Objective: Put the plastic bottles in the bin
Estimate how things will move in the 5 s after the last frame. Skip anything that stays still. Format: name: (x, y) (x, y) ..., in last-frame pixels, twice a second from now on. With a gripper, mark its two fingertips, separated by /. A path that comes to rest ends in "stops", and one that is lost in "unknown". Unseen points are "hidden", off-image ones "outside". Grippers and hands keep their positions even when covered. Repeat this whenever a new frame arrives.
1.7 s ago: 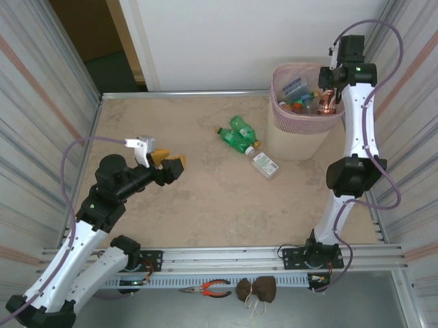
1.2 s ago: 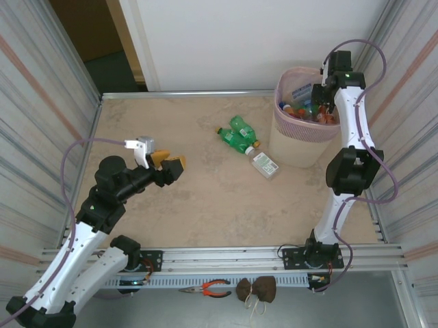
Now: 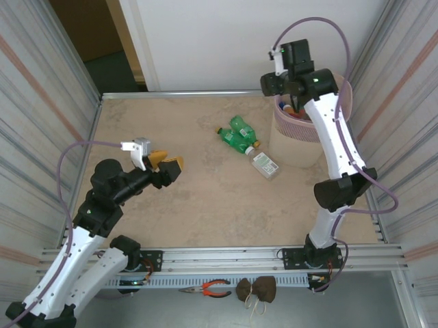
green bottle with yellow cap: (233, 139) (233, 139) (233, 139) (233, 139) (234, 141) (233, 138) (229, 136) (225, 137) (224, 136) (227, 131) (229, 132)
robot's left gripper: (168, 153)/(182, 160) (167, 155)/(181, 161) (167, 156)/(181, 162) (169, 158)/(183, 162) (169, 158)/(183, 162) (169, 158)/(183, 163) (176, 154)/(189, 160) (190, 144)/(201, 157) (222, 144)/(228, 160) (233, 151)/(234, 165) (235, 152)/(235, 166)
robot's right gripper: (268, 83)/(285, 78) (231, 111)/(245, 103) (217, 129)/(228, 120) (212, 130)/(220, 121) (216, 134)/(221, 127) (216, 133)/(220, 128) (208, 109)/(214, 105) (206, 115)/(211, 112) (210, 104)/(213, 100) (219, 98)/(221, 93) (220, 104)/(224, 95)

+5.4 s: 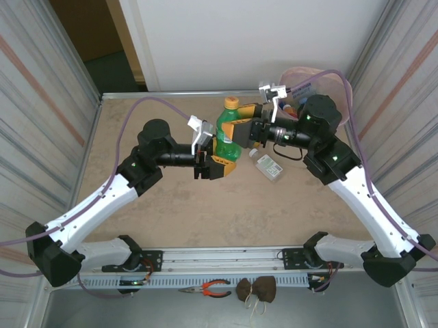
green bottle with yellow cap: (229, 132) (230, 133) (253, 117) (291, 91) (304, 87) (293, 96) (289, 100) (288, 100) (287, 100) hidden (287, 100)
robot's left gripper: (235, 152)/(235, 166) (235, 153)/(235, 168) (232, 148)/(233, 169) (226, 150)/(229, 170) (225, 150)/(228, 170) (225, 151)/(229, 170) (223, 150)/(227, 170) (220, 151)/(225, 171) (215, 149)/(221, 169) stops
robot's right gripper: (224, 125)/(231, 113) (229, 136)/(233, 126) (233, 132)/(239, 123) (291, 77)/(301, 77) (304, 81)/(315, 86) (289, 87)/(297, 94) (285, 89)/(296, 99) (293, 82)/(307, 92) (265, 90)/(281, 93) (240, 124)/(256, 116) (240, 149)/(251, 138)

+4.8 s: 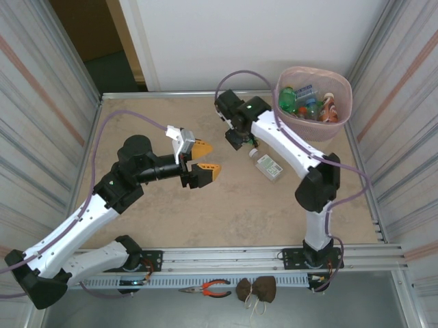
clear bottle with white cap: (267, 165) (267, 165) (267, 165) (265, 165) (262, 165) (256, 155) (268, 122) (281, 89) (317, 89) (335, 100) (334, 103)
robot's right gripper: (239, 141)/(251, 130) (244, 158)/(255, 147) (246, 158)/(256, 149) (248, 161)/(256, 153) (248, 161)/(255, 155) (234, 144)/(242, 140) (227, 120)/(236, 116) (265, 90)/(275, 87) (327, 87)/(340, 88) (334, 102)/(346, 104) (330, 111)/(342, 113)

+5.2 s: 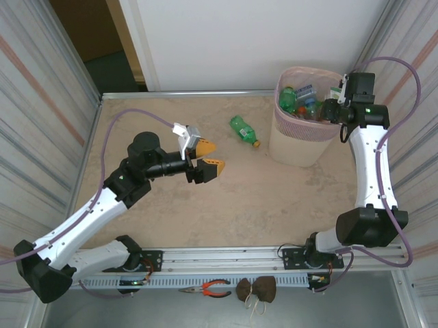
green bottle with yellow cap: (244, 131) (244, 131) (244, 131) (244, 131) (244, 131) (244, 131) (244, 131) (242, 132) (240, 132) (235, 122) (240, 101)
robot's left gripper: (216, 148)/(224, 165) (216, 148)/(224, 164) (210, 146)/(218, 163) (199, 147)/(209, 163) (191, 150)/(202, 166) (190, 151)/(202, 166) (190, 150)/(202, 165) (190, 150)/(202, 164) (189, 149)/(201, 163) stops
robot's right gripper: (328, 111)/(343, 113) (326, 110)/(342, 113) (312, 97)/(330, 97) (263, 92)/(280, 88) (235, 102)/(249, 95) (231, 120)/(242, 111) (236, 135)/(249, 125) (236, 137)/(248, 129) (236, 138)/(247, 132) (230, 126)/(241, 120) (231, 106)/(244, 100)

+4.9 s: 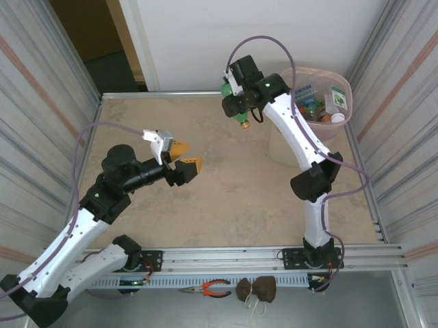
green bottle with yellow cap: (235, 105) (261, 89) (292, 79) (313, 81) (304, 90) (303, 95) (303, 99) (304, 102) (304, 102) (304, 102) (305, 98)
robot's left gripper: (189, 148)/(202, 161) (192, 147)/(204, 159) (194, 146)/(206, 158) (195, 146)/(207, 159) (196, 146)/(208, 158) (195, 144)/(207, 156) (192, 143)/(204, 154) (177, 142)/(195, 151) (154, 153)/(178, 160) (139, 163)/(165, 168) (128, 161)/(153, 162)
robot's right gripper: (230, 108)/(243, 102) (245, 92)/(260, 87) (286, 79)/(302, 78) (311, 81)/(326, 84) (300, 88)/(312, 93) (295, 97)/(309, 103) (298, 91)/(319, 98) (312, 110)/(338, 116) (306, 152)/(333, 156) (297, 162)/(321, 166) (303, 151)/(325, 157)

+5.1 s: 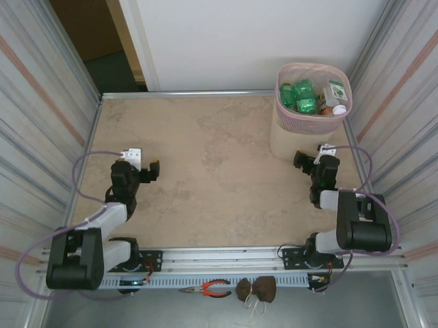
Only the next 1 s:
robot's left gripper: (130, 159)/(154, 160) (141, 155)/(163, 159) (138, 152)/(160, 155)
robot's right gripper: (302, 152)/(324, 157) (293, 152)/(315, 155) (292, 151)/(315, 154)

